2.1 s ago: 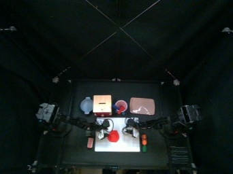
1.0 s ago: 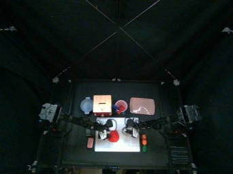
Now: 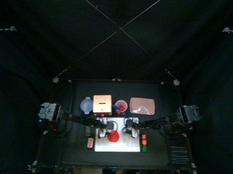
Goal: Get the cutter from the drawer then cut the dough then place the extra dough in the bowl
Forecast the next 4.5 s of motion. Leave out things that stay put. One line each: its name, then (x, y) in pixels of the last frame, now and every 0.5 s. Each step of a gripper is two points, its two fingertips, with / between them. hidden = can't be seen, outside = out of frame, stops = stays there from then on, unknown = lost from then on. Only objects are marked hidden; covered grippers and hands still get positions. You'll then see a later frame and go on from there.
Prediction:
red dough sheet: (114, 136) (114, 136) (114, 136) (114, 136) (112, 134) (110, 131) (109, 129) (102, 122) (93, 115) (85, 108)
red dough disc: (114, 137) (114, 137) (114, 137) (114, 137) (113, 135) (112, 132) (112, 130) stops
left gripper: (110, 132)/(108, 134) (111, 133)/(109, 135) (112, 132)/(110, 135) (111, 133)/(110, 134) (110, 131)/(109, 132) (109, 129)/(108, 130) (107, 127)/(107, 128) (101, 121)/(100, 122) (93, 114)/(92, 116) (85, 107)/(84, 109)

